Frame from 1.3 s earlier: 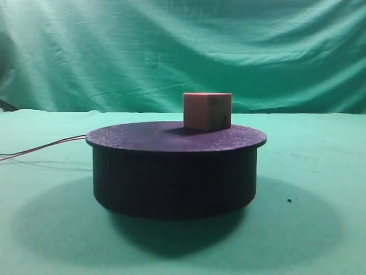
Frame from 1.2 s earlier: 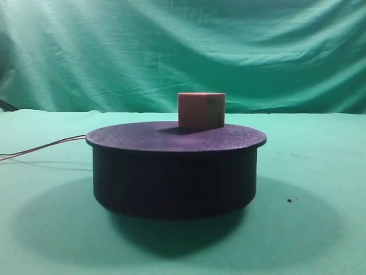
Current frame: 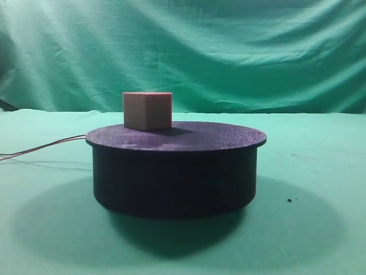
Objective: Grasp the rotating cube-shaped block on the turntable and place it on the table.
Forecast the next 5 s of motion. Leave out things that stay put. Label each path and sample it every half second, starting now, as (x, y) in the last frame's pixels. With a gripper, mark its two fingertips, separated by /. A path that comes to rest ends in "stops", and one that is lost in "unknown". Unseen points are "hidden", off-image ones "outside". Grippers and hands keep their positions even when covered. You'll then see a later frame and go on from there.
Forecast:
pink cube block: (148, 111) (140, 114) (139, 117) (163, 119) (192, 118) (219, 116) (238, 112) (284, 66) (352, 156) (351, 178) (351, 178)
black robot gripper: outside outside outside outside outside (199, 37)/(286, 74) (214, 109)/(259, 113) (263, 67)/(300, 65) (328, 143)/(365, 138) (299, 89)/(365, 89) outside

